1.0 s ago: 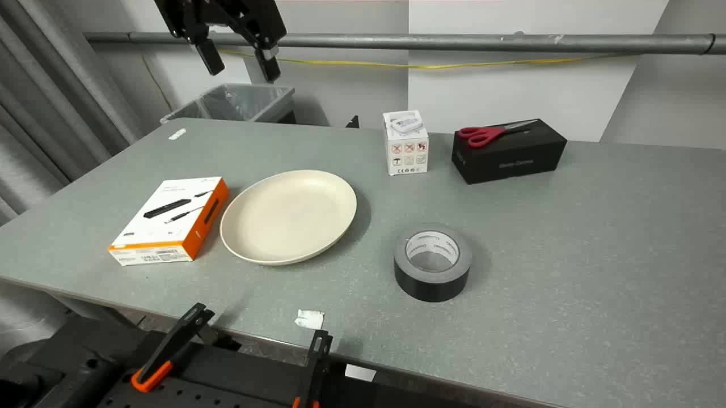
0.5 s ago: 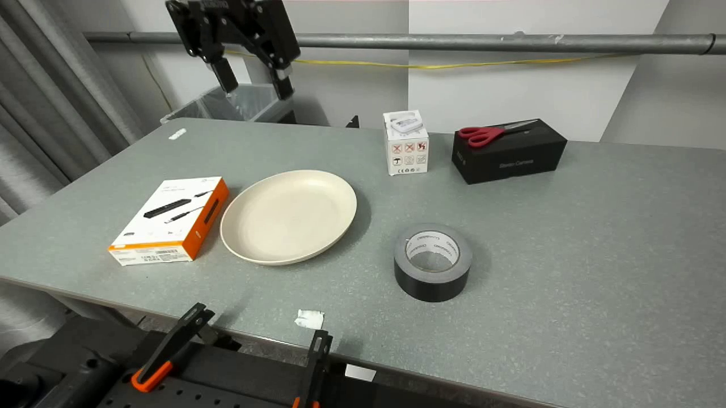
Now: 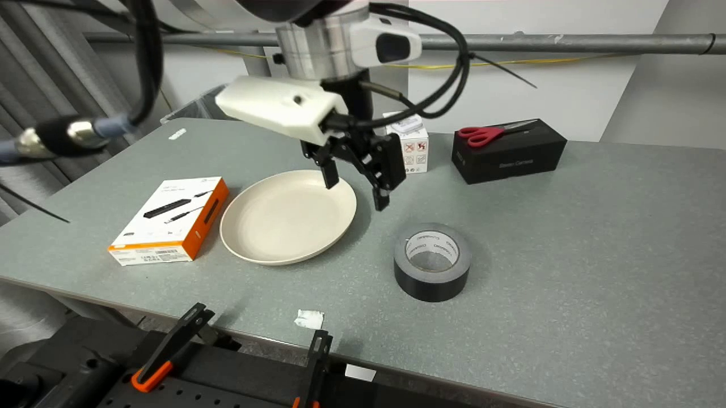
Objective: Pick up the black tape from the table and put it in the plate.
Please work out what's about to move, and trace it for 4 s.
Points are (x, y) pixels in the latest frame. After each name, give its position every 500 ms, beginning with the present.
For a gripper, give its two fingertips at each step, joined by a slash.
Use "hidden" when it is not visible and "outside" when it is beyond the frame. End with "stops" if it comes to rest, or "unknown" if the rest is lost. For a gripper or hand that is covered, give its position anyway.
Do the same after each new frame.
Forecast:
black tape roll: (432, 263) (432, 263) (432, 263) (430, 257) (425, 241) (394, 223) (334, 202) (279, 183) (295, 199)
robot gripper: (331, 185)/(381, 207) (352, 197)/(399, 221) (373, 209)/(417, 235) (389, 218)/(425, 241) (394, 219)/(413, 233) (368, 213)/(378, 220) (305, 200)/(318, 201) (247, 188)/(263, 185) (266, 204)/(280, 199)

